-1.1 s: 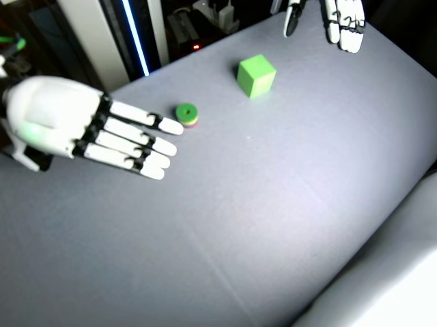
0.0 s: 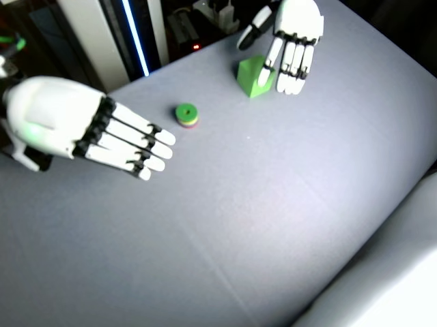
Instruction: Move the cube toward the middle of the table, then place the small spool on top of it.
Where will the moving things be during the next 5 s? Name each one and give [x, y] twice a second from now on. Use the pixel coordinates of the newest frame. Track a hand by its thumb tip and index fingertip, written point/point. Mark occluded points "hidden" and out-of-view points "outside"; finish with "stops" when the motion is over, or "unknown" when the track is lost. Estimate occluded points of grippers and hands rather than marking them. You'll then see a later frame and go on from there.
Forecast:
green cube: [256, 76] [259, 79] [277, 91] [268, 124] [267, 135] stops
left robot hand: [126, 119]/[173, 141] [126, 119]/[174, 143] [127, 121]/[174, 144] [128, 121]/[173, 145] [131, 121]/[173, 145] [137, 116]/[179, 135] [162, 95]/[203, 95] [178, 101]/[209, 99] [179, 105]/[205, 107] [179, 105]/[204, 108] [180, 105]/[201, 108]
right robot hand: [240, 47]/[262, 84] [248, 61]/[266, 95] [272, 71]/[285, 101] [265, 105]/[277, 137] [262, 115]/[271, 151] [261, 103]/[280, 138] [273, 54]/[314, 72] [291, 35]/[335, 43] [296, 29]/[344, 33] [295, 28]/[342, 33] [294, 28]/[340, 33]

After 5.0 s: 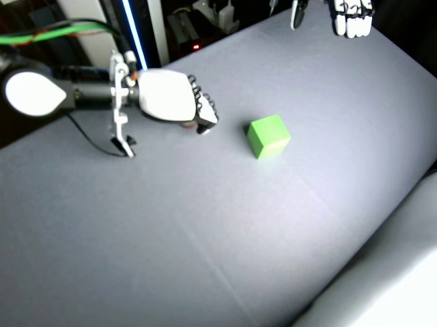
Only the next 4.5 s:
small striped spool with green top: [186, 115] hidden hidden hidden [267, 121] [268, 125] [274, 125] [277, 127] hidden [277, 127]
left robot hand: [180, 105]/[201, 108] [180, 105]/[197, 110] [201, 107]/[219, 111] [237, 108]/[255, 113] [259, 111]/[278, 115] [261, 114]/[280, 119] [268, 115]/[287, 120] [265, 112]/[302, 111] [256, 103]/[307, 94] [174, 73]/[239, 57]
right robot hand: [294, 28]/[340, 33] [293, 28]/[339, 35] [292, 29]/[338, 36] [290, 29]/[337, 37] [290, 29]/[336, 38] [290, 29]/[336, 38] [288, 30]/[334, 40] [287, 30]/[333, 40] [292, 26]/[341, 29] outside

